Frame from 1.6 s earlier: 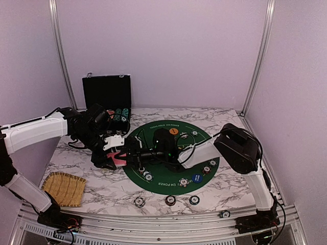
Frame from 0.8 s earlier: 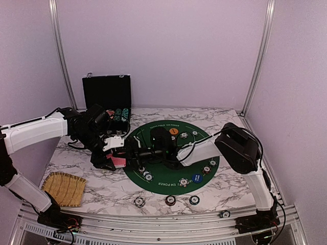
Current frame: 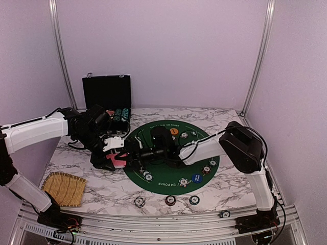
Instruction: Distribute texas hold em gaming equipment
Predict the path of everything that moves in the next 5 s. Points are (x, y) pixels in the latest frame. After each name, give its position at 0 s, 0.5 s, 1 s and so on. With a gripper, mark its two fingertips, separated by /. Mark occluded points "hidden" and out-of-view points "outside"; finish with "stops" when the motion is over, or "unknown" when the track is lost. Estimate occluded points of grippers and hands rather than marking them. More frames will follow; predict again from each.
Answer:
red-backed playing card: (117, 159) (117, 159) (118, 159) (118, 159) (129, 152) (140, 144) (141, 140) (136, 139) stops
robot's right gripper: (116, 158)/(120, 164) (120, 159)/(123, 162) (124, 160)/(126, 162) (126, 160)/(126, 160) (131, 160)/(131, 160) (148, 148)/(148, 148) (145, 136)/(145, 136) (142, 140)/(142, 140) (142, 141)/(144, 143) (145, 133)/(154, 141) (132, 154)/(142, 163)

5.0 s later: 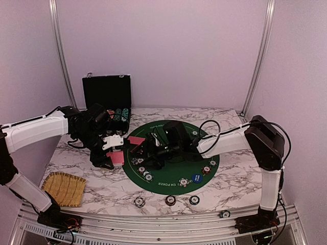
red-backed playing card: (115, 157) (117, 156) (118, 154) (118, 154) (118, 154) (120, 154) (122, 154) (132, 148) (143, 143) (155, 137) (174, 125)
robot's right gripper: (131, 155)/(141, 164) (125, 152)/(132, 161) (118, 152)/(124, 162) (111, 155)/(117, 164) (115, 155)/(120, 162) (121, 154)/(124, 159) (125, 153)/(127, 156) (130, 153)/(130, 153) (134, 153)/(134, 153) (165, 132)/(165, 132) (182, 123)/(182, 123)

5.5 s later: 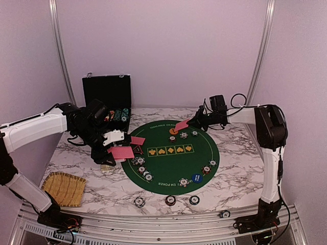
robot's right gripper: (187, 123)/(187, 123) (186, 126)/(186, 127) (186, 124)/(192, 130) (181, 116)/(193, 124) (163, 133)/(174, 143) (135, 154)/(144, 166) (126, 149)/(132, 161) (124, 153)/(127, 160) (127, 155)/(128, 157) (132, 152)/(132, 152) (137, 154)/(137, 154)

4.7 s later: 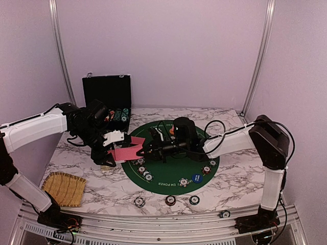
red-backed card with red pips: (129, 153) (126, 151) (122, 151) (120, 152) (120, 153) (121, 154) (122, 155) (124, 155) (128, 157) (125, 156) (128, 155)
robot's right gripper: (137, 154)/(137, 154) (131, 149)/(131, 149) (126, 153)/(126, 153) (123, 154)/(124, 156) (120, 152)/(127, 161) (118, 152)/(125, 161) (122, 154)/(127, 161) (125, 154)/(129, 159) (128, 153)/(131, 158) (121, 147)/(125, 151) (120, 150)/(126, 156)

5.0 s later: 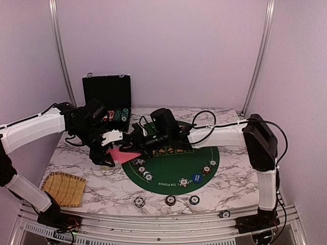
red-backed card with red pips: (128, 155) (129, 155) (131, 154) (130, 154) (130, 152) (131, 149) (129, 149) (132, 159) (146, 148) (149, 146) (150, 145)
robot's right gripper: (120, 150)/(126, 156) (120, 151)/(128, 158) (122, 150)/(130, 156) (121, 148)/(128, 154) (120, 149)/(129, 156) (122, 150)/(131, 157) (126, 153)/(134, 158) (128, 149)/(136, 153) (131, 146)/(139, 152) (146, 143)/(155, 149) (148, 138)/(158, 139)

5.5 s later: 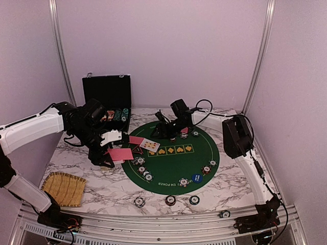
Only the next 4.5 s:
red-backed card with red pips: (150, 145) (149, 147) (148, 149) (146, 151) stops
robot's right gripper: (151, 138)/(158, 139) (151, 142)/(155, 143) (153, 147)/(155, 148) (152, 150)/(154, 151) (149, 152)/(150, 153) (144, 149)/(148, 152) (152, 141)/(157, 144) (145, 148)/(152, 149) (156, 153)/(168, 144) (149, 160)/(156, 145)

